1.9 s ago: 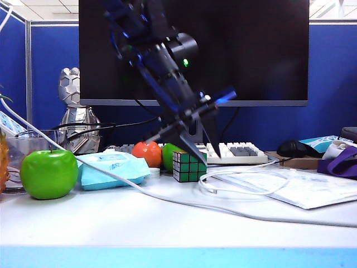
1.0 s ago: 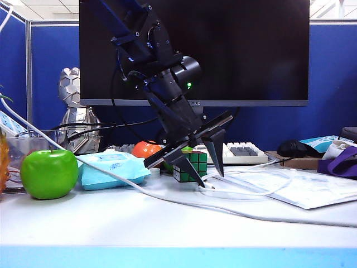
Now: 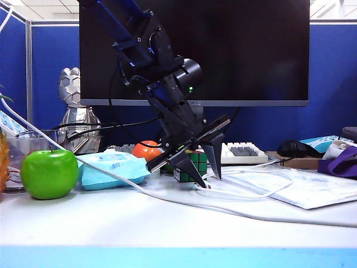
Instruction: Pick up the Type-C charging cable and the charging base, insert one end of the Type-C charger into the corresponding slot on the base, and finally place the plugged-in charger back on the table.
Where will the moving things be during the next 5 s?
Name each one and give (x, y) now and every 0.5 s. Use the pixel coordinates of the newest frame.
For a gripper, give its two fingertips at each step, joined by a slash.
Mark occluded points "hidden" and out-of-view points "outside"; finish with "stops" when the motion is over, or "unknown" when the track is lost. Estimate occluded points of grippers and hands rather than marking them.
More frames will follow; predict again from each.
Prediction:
white Type-C cable: (243, 182) (241, 182) (238, 183) (239, 183) (239, 184) (245, 187) (318, 109) (268, 91) (240, 92) (229, 93) (235, 92)
robot's left gripper: (213, 194)/(229, 183) (213, 192)/(229, 181) (206, 190)/(221, 179) (208, 190)/(223, 180) (210, 191)/(219, 186) (226, 189)/(228, 187) (275, 47)/(276, 44) outside outside outside outside

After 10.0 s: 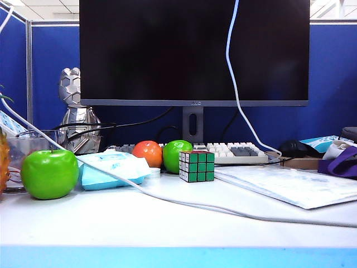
white Type-C cable: (236, 92) (236, 92) (235, 92) (235, 92) (235, 92) (234, 92) (233, 92) (233, 92) (237, 92) (239, 92) (244, 92)

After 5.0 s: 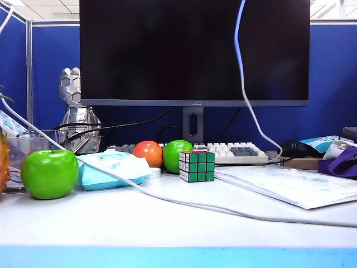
white Type-C cable: (244, 92) (239, 92) (227, 96) (216, 101) (226, 94) (223, 94) (224, 94) stops

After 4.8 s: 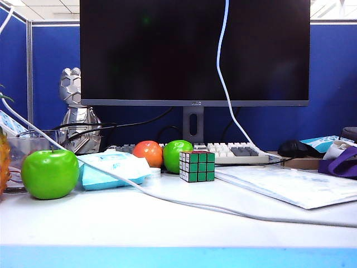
white Type-C cable: (226, 94) (228, 94) (228, 94) (231, 94) (231, 95) (209, 105) (177, 134) (167, 132) (171, 155) (177, 168) (175, 173)
white charging base: hidden hidden hidden hidden hidden hidden hidden (242, 32) (238, 99) (231, 158) (226, 181)
robot's right gripper: outside outside outside outside outside outside outside (228, 34)/(244, 39) (226, 110)/(242, 113) (216, 169)/(233, 172) (209, 190)/(229, 192)

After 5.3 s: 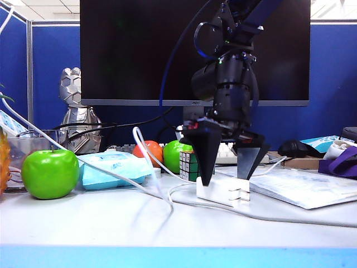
robot's left gripper: outside outside outside outside outside (1, 2)/(2, 1) (22, 97)/(23, 97) outside outside stops
robot's right gripper: (202, 188)/(238, 193) (199, 72)/(211, 76) outside outside outside outside outside outside outside outside outside

